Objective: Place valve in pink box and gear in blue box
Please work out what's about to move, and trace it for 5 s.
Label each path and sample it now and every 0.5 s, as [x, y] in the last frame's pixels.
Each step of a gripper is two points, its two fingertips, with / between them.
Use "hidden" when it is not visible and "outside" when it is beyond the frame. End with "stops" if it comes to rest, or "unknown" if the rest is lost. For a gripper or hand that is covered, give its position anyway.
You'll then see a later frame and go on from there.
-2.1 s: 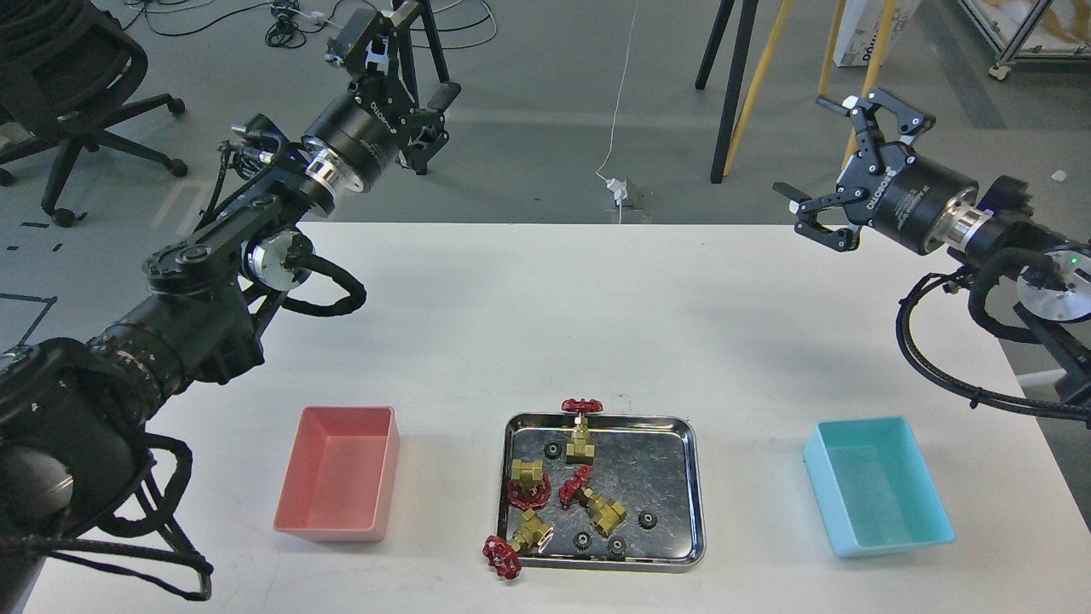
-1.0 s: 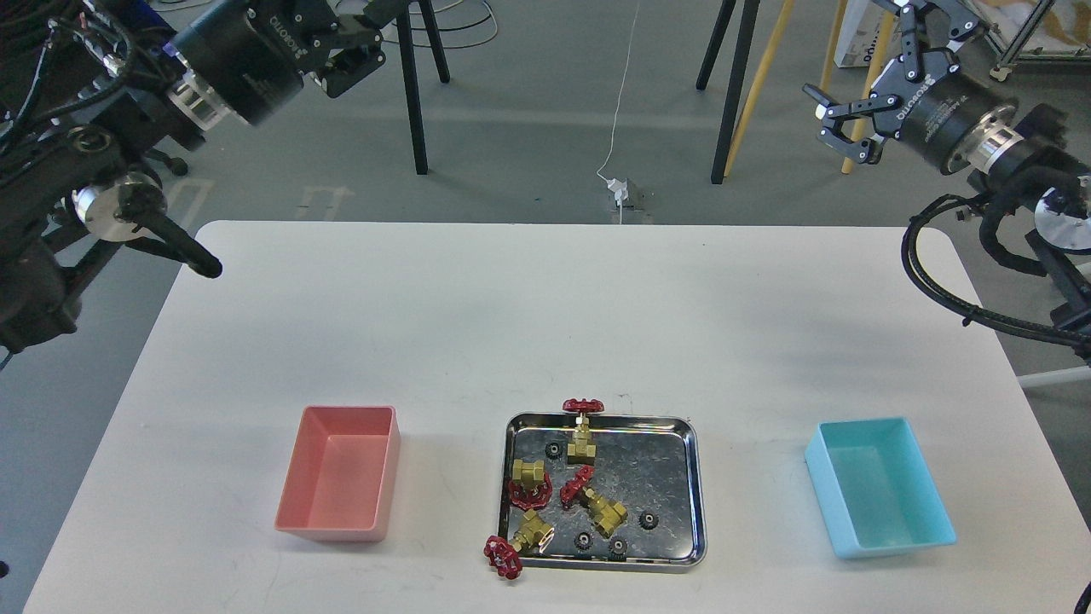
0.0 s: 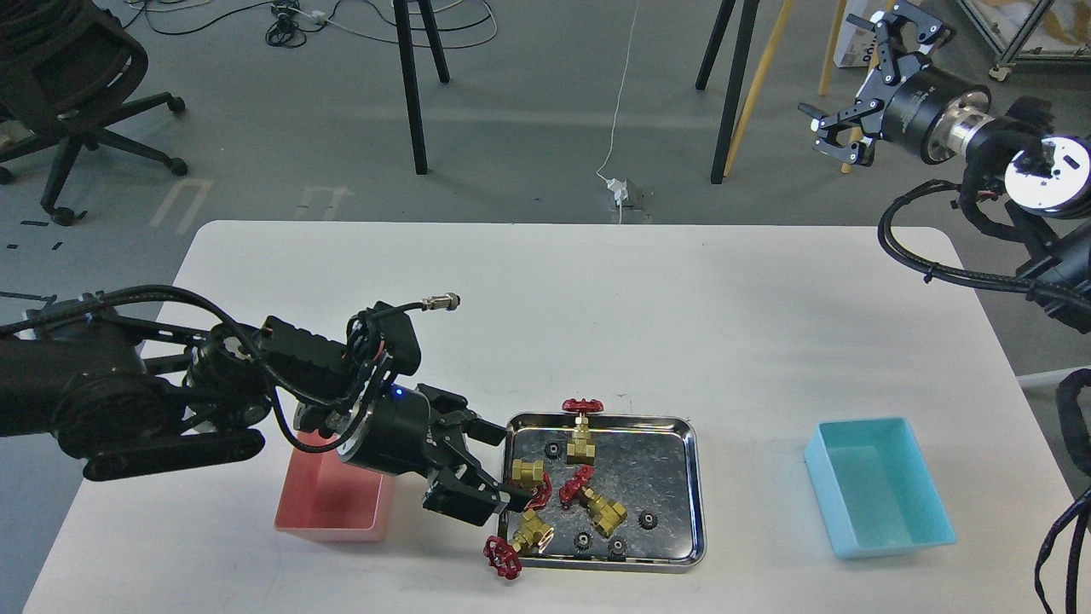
brass valve with red handwheel: [528, 484] [528, 484] [528, 484] [528, 484] [529, 484] [530, 484] [538, 473] [534, 437] [448, 386] [356, 427] [348, 440]
robot's left gripper: [518, 508]/[495, 450] [530, 498]/[508, 443] [525, 494]/[503, 446] [523, 504]/[505, 465] [528, 496]/[514, 465] [528, 491]/[519, 472] [531, 482]/[525, 468] [526, 443]/[520, 432] [426, 390]/[418, 380] [343, 431]/[335, 420] [336, 448]/[328, 437]
robot's right gripper: [846, 19]/[800, 101] [840, 39]/[797, 118] [840, 47]/[796, 125] [840, 60]/[798, 137] [840, 65]/[797, 141] [840, 70]/[798, 145] [840, 71]/[798, 147] [854, 27]/[801, 104] outside outside outside/[742, 11]

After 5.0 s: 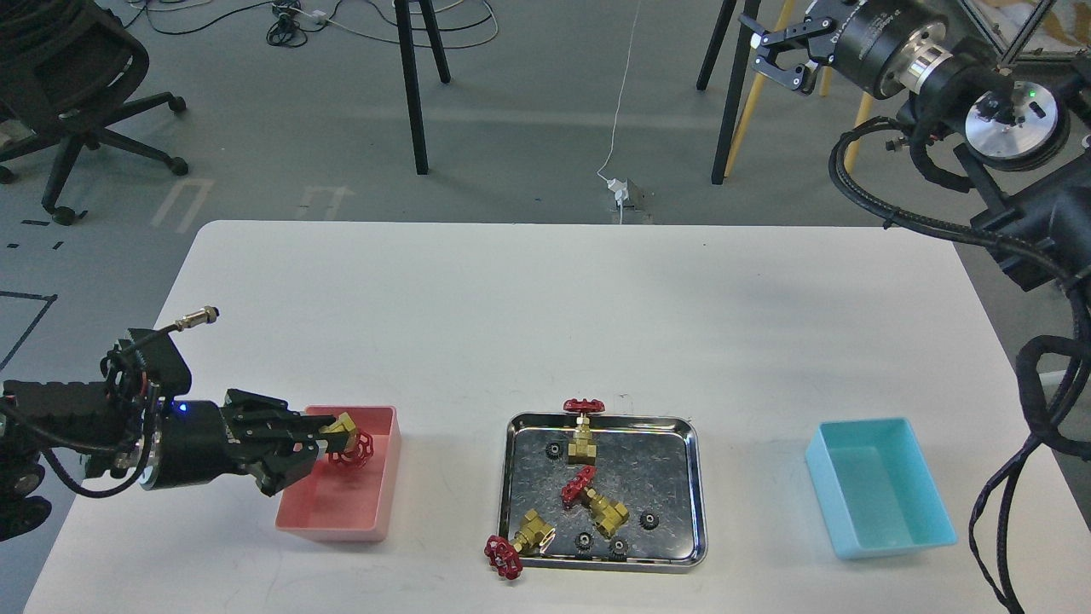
brass valve with red handwheel: [348, 440] [362, 454] [352, 476] stops
robot's left gripper: [336, 449]/[328, 438] [349, 458]/[341, 447] [352, 469]/[334, 447] [346, 339]/[317, 321] [447, 117]/[452, 163] [493, 82]/[510, 137] [488, 107]/[505, 160] [483, 116]/[501, 170] [481, 125]/[498, 179] [481, 131]/[498, 184] [484, 135]/[501, 188]
robot's right gripper: outside/[743, 11] outside/[743, 23] outside/[741, 33] outside/[716, 56] [638, 277]/[700, 293] [649, 458]/[698, 419] [635, 493]/[659, 459] [632, 511]/[653, 475] [639, 526]/[660, 490] [642, 531]/[662, 498] [647, 520]/[652, 512]

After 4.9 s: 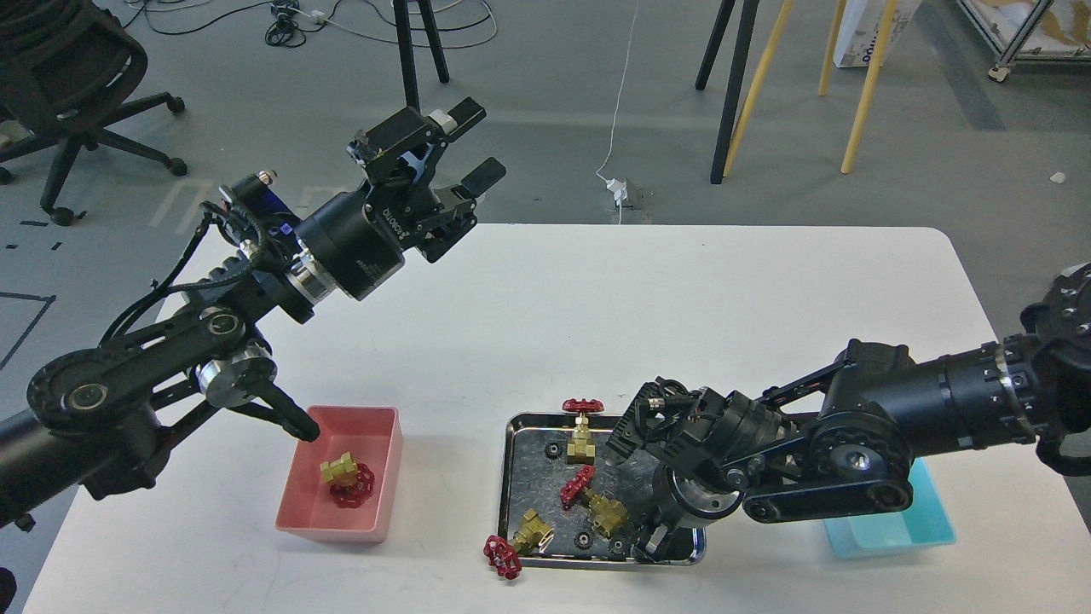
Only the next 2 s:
small black gear: hidden [636, 517] [700, 475] [781, 470] [862, 464]
robot's left gripper: [484, 134]/[501, 187] [485, 138]/[502, 191] [494, 140]/[512, 194] [530, 144]/[548, 199] [531, 144]/[549, 200]
robot's right gripper: [645, 523]/[653, 509] [642, 496]/[644, 492] [800, 370]/[805, 367] [914, 464]/[948, 451] [855, 434]/[928, 411]

